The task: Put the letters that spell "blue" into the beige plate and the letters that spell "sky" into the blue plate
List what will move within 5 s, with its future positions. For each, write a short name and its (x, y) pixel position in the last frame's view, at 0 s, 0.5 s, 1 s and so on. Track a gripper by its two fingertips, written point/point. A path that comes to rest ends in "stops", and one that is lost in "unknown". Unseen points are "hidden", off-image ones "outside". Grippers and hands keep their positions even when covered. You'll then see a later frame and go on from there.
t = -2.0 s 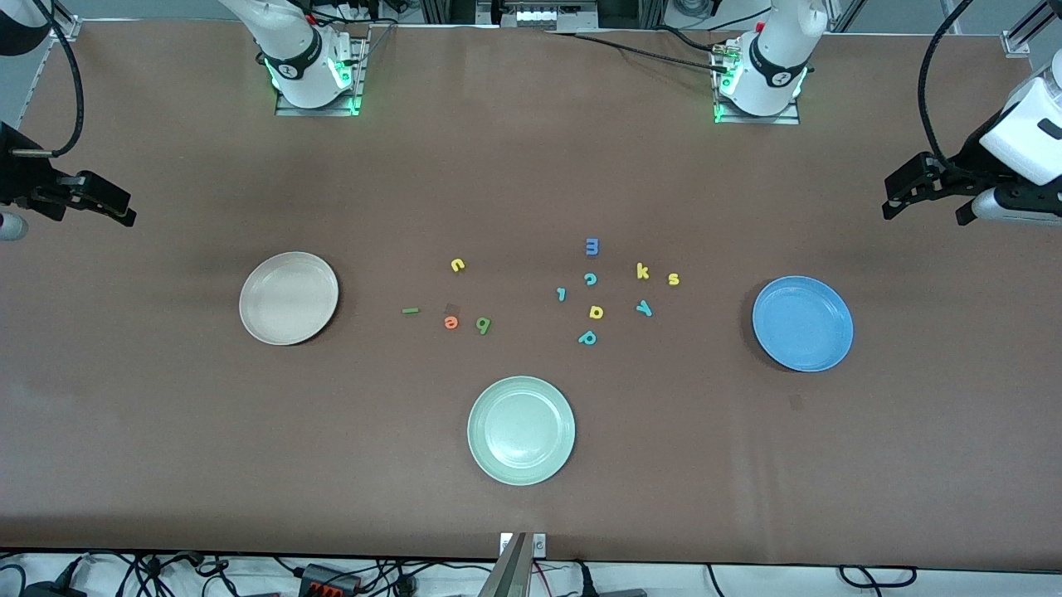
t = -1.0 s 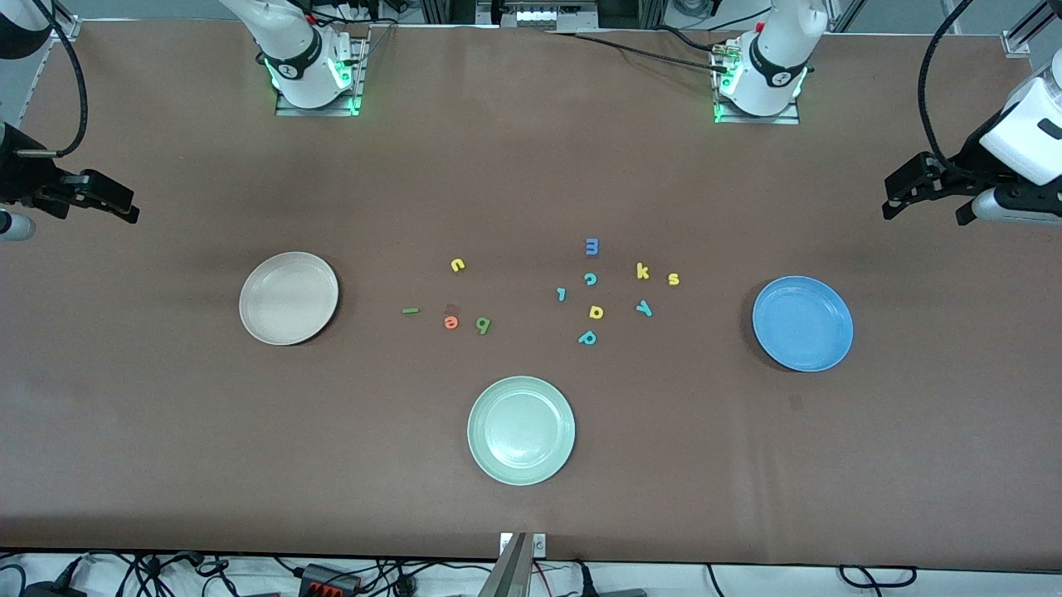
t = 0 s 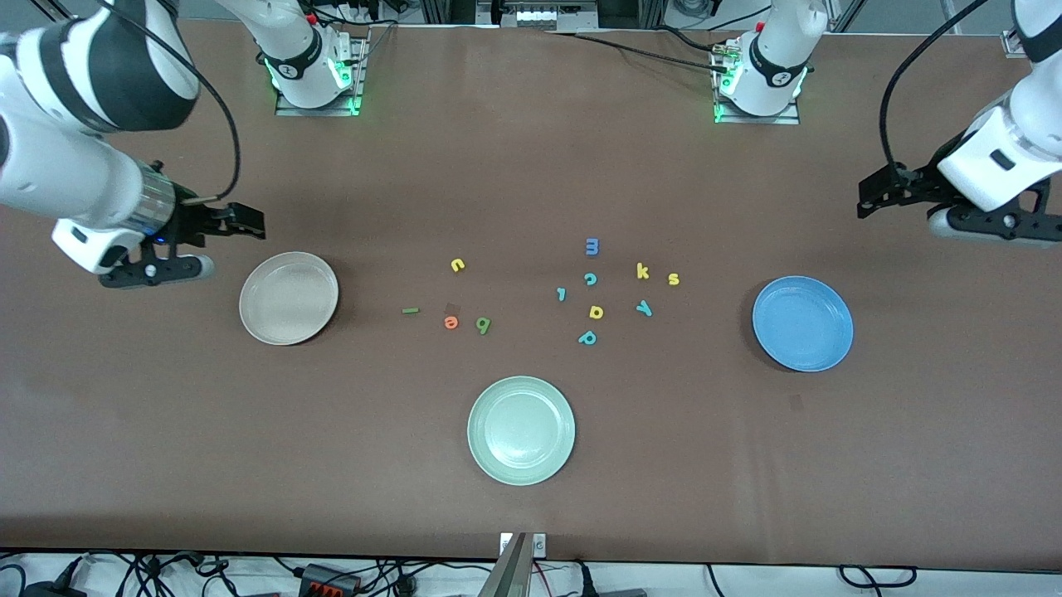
robot's left gripper: (862, 212)/(926, 219) (830, 233)/(891, 242) (751, 277)/(805, 281) (689, 275)/(734, 274) (672, 283)/(714, 283) (660, 278)/(697, 278) (665, 281)/(687, 281) (670, 285)/(680, 285) (671, 286)/(680, 286) (723, 302)/(734, 302) (793, 318)/(803, 319)
robot's right gripper: (204, 241)/(259, 234) (276, 269)/(328, 258) (349, 297)/(396, 289) (361, 301)/(403, 311) (375, 292)/(405, 322) (402, 301)/(419, 326) (409, 305)/(418, 318) (409, 305)/(417, 317) (411, 307)/(415, 313) (401, 309)/(405, 313) (325, 290)/(329, 293)

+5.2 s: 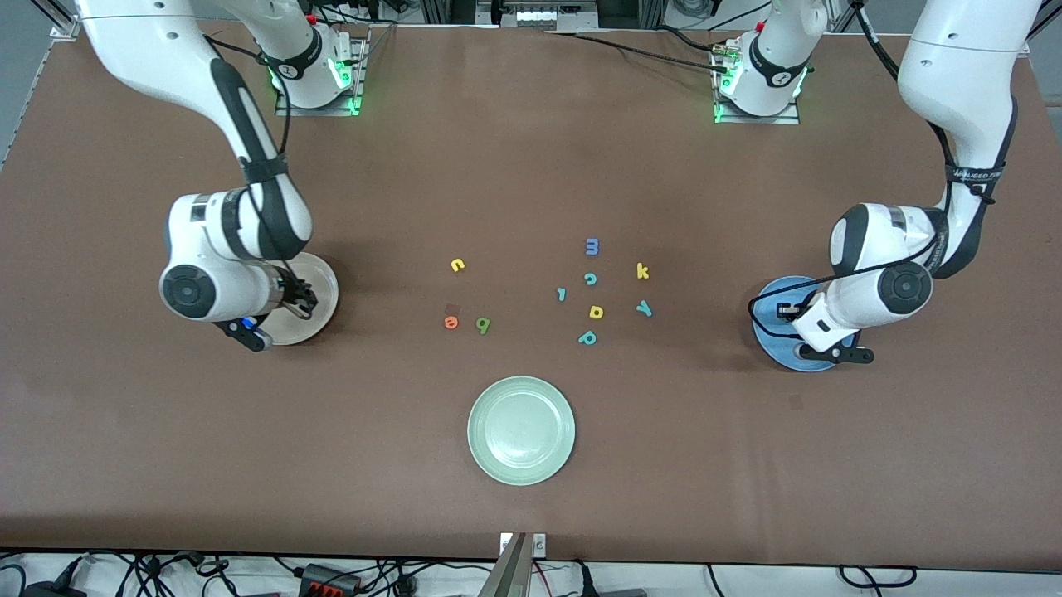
teal letter y: (644, 307) (644, 307) (644, 307) hidden hidden hidden hidden hidden hidden hidden (775, 300)
robot's left gripper: (787, 318)/(797, 318) (766, 319)/(802, 323) (683, 313)/(728, 312) (631, 309)/(671, 301) (629, 307)/(653, 302) (640, 309)/(652, 307) (645, 314)/(656, 313) (739, 324)/(751, 323) (781, 305)/(793, 304) (753, 304)/(793, 299) (657, 272)/(701, 271)
robot's right gripper: (300, 284)/(304, 288) (285, 283)/(300, 293) (326, 302)/(367, 320) (384, 314)/(429, 313) (423, 320)/(462, 312) (429, 321)/(456, 314) (431, 324)/(457, 317) (436, 325)/(454, 320) (426, 332)/(439, 330) (354, 336)/(368, 336) (304, 289)/(317, 290)

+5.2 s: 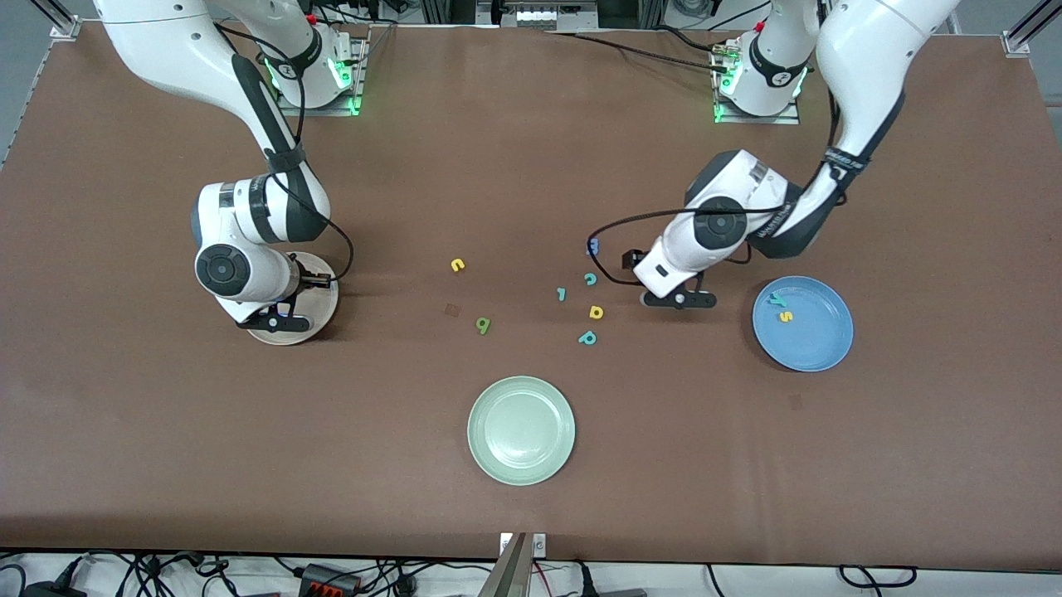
robot's left gripper: (633, 266)/(676, 268) (629, 266)/(669, 271) (632, 268)/(663, 272) (641, 273)/(652, 275) (667, 288)/(678, 288) (778, 304)/(791, 306) (803, 308)/(818, 310) (796, 316)/(836, 320) (844, 290)/(906, 293) (882, 251)/(944, 258) (878, 231)/(941, 234)
robot's right gripper: (301, 281)/(314, 282) (294, 292)/(335, 294) (390, 277)/(433, 270) (443, 267)/(478, 257) (448, 269)/(472, 262) (451, 269)/(466, 265) (450, 273)/(461, 270) (386, 310)/(398, 308) (280, 302)/(293, 302) (247, 294)/(265, 294) (268, 318)/(315, 315)

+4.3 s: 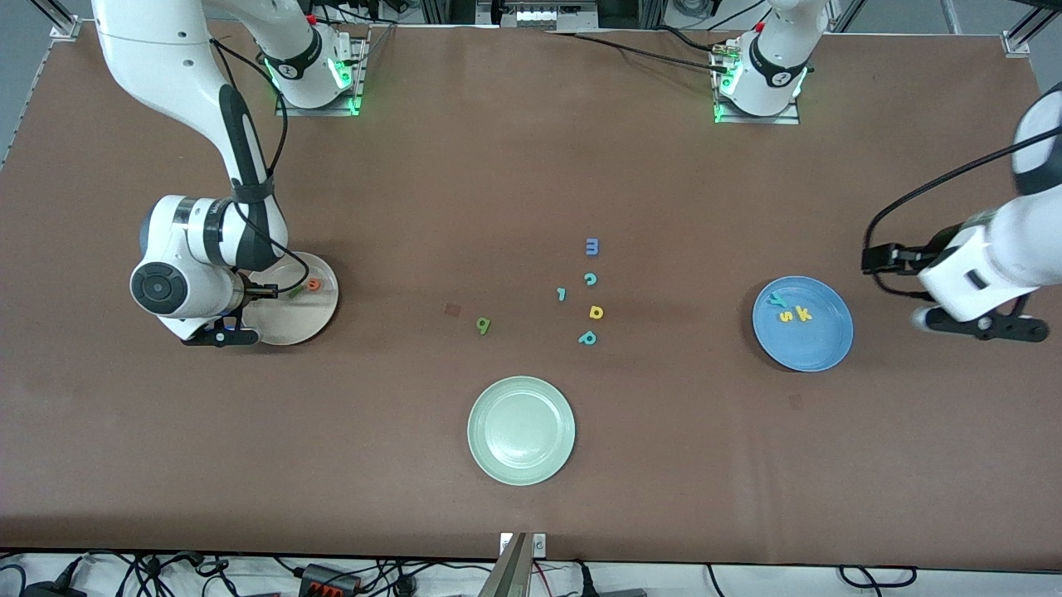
green letter b: (483, 325) (483, 325) (483, 325) (483, 325) (483, 325) hidden hidden hidden hidden hidden (297, 279)
robot's left gripper: (867, 266)/(931, 273) (880, 230)/(943, 235) (883, 227)/(947, 229) (889, 222)/(953, 225) (888, 210)/(954, 217) (879, 208)/(946, 216) (884, 211)/(952, 220) (883, 211)/(950, 220) (881, 211)/(949, 219) (875, 212)/(942, 221) (877, 219)/(945, 229)
robot's right gripper: (249, 293)/(262, 293) (249, 307)/(288, 306) (343, 329)/(389, 320) (434, 326)/(478, 329) (461, 317)/(498, 326) (471, 319)/(497, 325) (473, 320)/(494, 325) (476, 325)/(488, 328) (391, 327)/(404, 330) (295, 284)/(307, 284) (279, 275)/(298, 275)

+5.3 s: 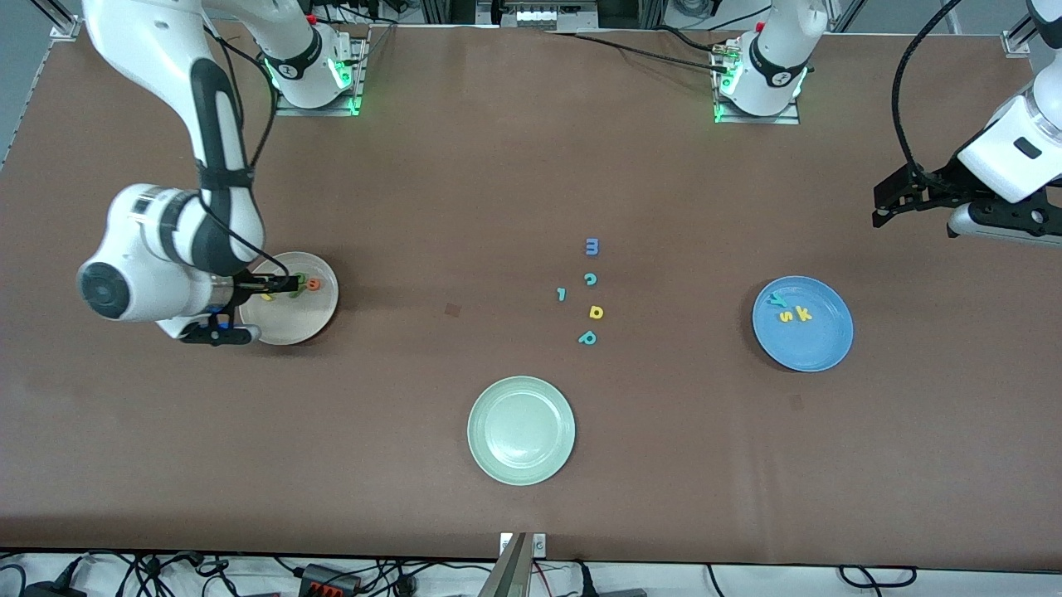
robot's right gripper: (254, 281)/(293, 282) (193, 292)/(245, 290) (181, 296)/(235, 299) (130, 284)/(194, 287) (23, 256)/(94, 263) (20, 245)/(89, 250) (45, 219)/(112, 223) (61, 201)/(125, 206) stops

